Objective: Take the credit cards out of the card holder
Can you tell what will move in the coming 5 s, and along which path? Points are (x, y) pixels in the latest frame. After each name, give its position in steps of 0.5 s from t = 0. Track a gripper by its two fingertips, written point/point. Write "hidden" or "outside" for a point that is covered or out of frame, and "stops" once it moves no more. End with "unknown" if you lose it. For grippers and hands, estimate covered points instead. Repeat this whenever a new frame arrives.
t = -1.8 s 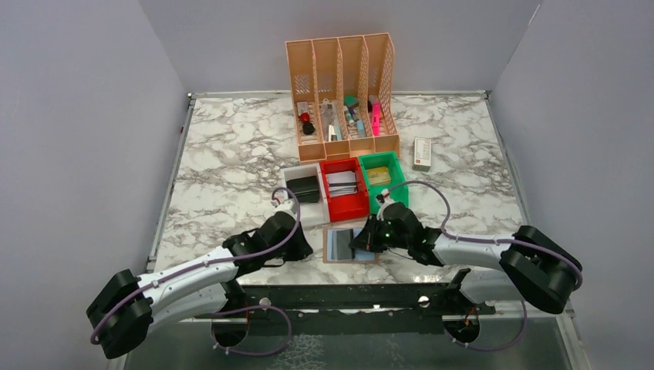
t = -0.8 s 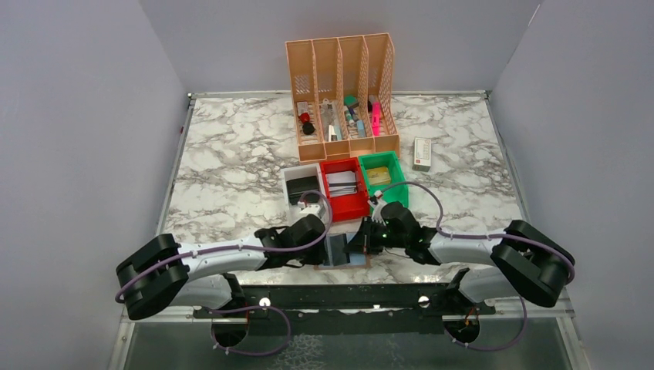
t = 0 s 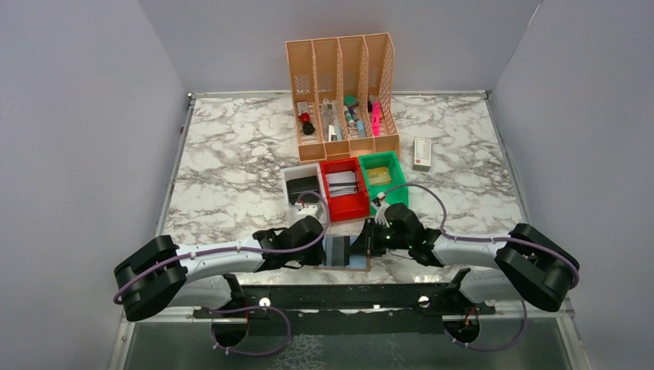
black credit card: (341, 250) (348, 245) (352, 240) (352, 240) (347, 242) (338, 224) (326, 202) (313, 189) (301, 187) stops
robot's left gripper: (324, 256)/(325, 256) (324, 256)/(325, 257) (324, 257)/(325, 257) (315, 252)/(320, 252) (299, 245)/(307, 246) (291, 231)/(301, 231) (261, 196)/(274, 194) (248, 196)/(269, 192) stops
robot's right gripper: (347, 252)/(348, 252) (351, 249)/(351, 249) (361, 241)/(361, 241) (358, 240)/(358, 240) (355, 241)/(355, 241) (349, 237)/(349, 237) (333, 206)/(333, 206) (318, 189)/(318, 189) (310, 180)/(310, 180) (308, 188)/(308, 188) (306, 189)/(306, 188)

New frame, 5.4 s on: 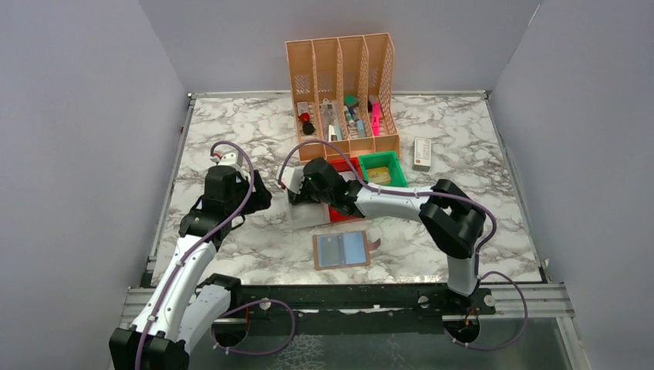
brown card holder with blue sleeves: (341, 249) (341, 249) (341, 249) (341, 249) (341, 249) (342, 249) (344, 249) (348, 250) (358, 250) (369, 244) (372, 244)
second black credit card: hidden hidden hidden hidden hidden hidden hidden (336, 247) (345, 248) (356, 242) (360, 241)
robot's right gripper: (303, 188)/(303, 186) (314, 190)/(317, 187) (327, 245)/(332, 241) (322, 249)/(332, 243) (321, 259)/(335, 250) (322, 255)/(327, 252) (329, 253)/(329, 252) (343, 242)/(343, 241) (361, 246)/(362, 246) (381, 241)/(382, 241) (388, 246)/(388, 246)

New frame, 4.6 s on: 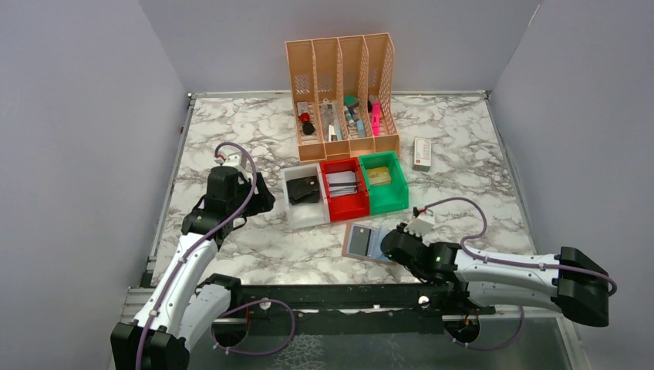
brown card holder with blue sleeves: (371, 243) (372, 244) (372, 244) (372, 244) (368, 245) (356, 250) (346, 254) (346, 256) (346, 258) (350, 260) (352, 260)
second black credit card: (359, 240) (360, 242) (361, 242) (362, 242) (358, 245) (347, 253) (338, 260) stops
robot's left gripper: (253, 201)/(273, 197) (260, 200)/(280, 197) (262, 201)/(282, 198) (262, 201)/(282, 199) (262, 201)/(282, 198) (262, 201)/(282, 199) (270, 204)/(289, 202) (303, 249)/(320, 251) (320, 262)/(331, 263) (327, 263)/(333, 263) (329, 262)/(331, 263)
robot's right gripper: (385, 242)/(385, 242) (388, 246)/(388, 246) (388, 238)/(395, 241) (364, 237)/(379, 236) (348, 240)/(363, 237) (331, 252)/(343, 247) (337, 247)/(350, 241) (339, 258)/(348, 255) (341, 266)/(347, 265) stops

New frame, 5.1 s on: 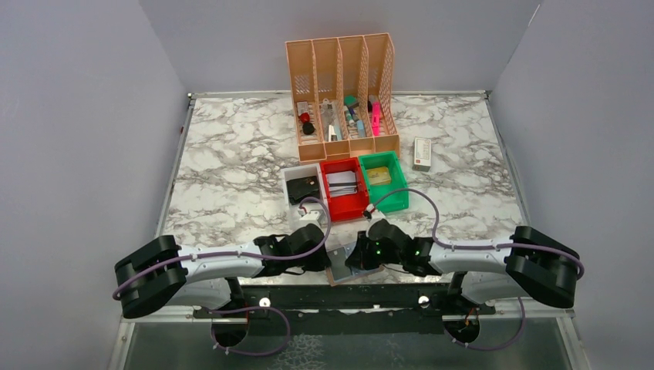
robot's left gripper: (329, 262)/(330, 263) (330, 262)/(330, 262) (331, 262)/(331, 262) (327, 260)/(336, 261) (337, 258)/(344, 259) (338, 259)/(339, 259) stops
robot's right gripper: (346, 263)/(347, 263) (349, 260)/(349, 260) (356, 256)/(356, 256) (354, 260)/(354, 260) (354, 259)/(354, 259) (355, 259)/(355, 259) (353, 258)/(355, 259) (355, 259)/(355, 259) (356, 258)/(356, 258) (354, 260)/(354, 260) (357, 254)/(357, 254)

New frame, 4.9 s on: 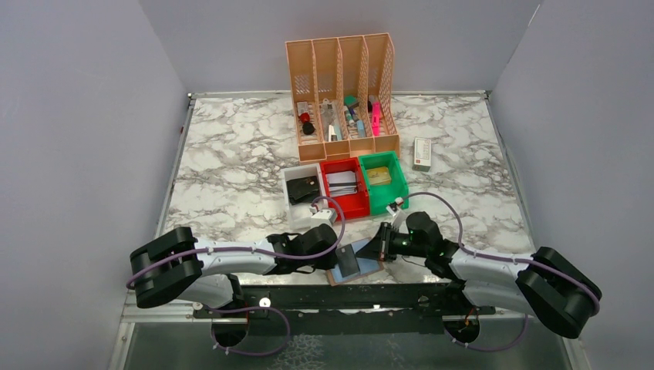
second black credit card: (347, 261) (347, 261) (347, 261) (347, 260) (347, 260) (353, 258) (358, 254) (357, 254) (357, 254) (364, 245) (374, 233)
robot's right gripper: (357, 254)/(357, 254) (355, 258)/(360, 260) (354, 257)/(360, 259) (354, 260)/(355, 260) (354, 259)/(354, 259) (361, 256)/(361, 256) (367, 251)/(367, 251) (361, 254)/(363, 255) (358, 255)/(360, 256) (368, 244)/(368, 244) (379, 231)/(379, 231)

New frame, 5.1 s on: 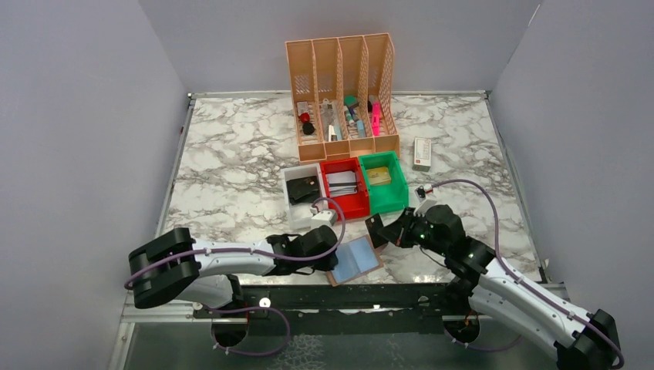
second black credit card: (376, 231) (373, 234) (368, 228) (363, 218) (344, 195) (319, 184) (308, 188) (302, 191) stops
robot's left gripper: (336, 261)/(337, 261) (320, 259)/(329, 261) (290, 220)/(311, 221) (247, 200)/(277, 196) (242, 200)/(273, 195) stops
robot's right gripper: (380, 231)/(380, 231) (377, 234)/(377, 234) (370, 236)/(370, 236) (366, 221)/(366, 221) (348, 195)/(348, 195) (323, 186)/(323, 186) (307, 190)/(307, 190) (303, 186)/(303, 186) (304, 188)/(305, 185) (308, 184)/(309, 180) (328, 219)/(335, 212)

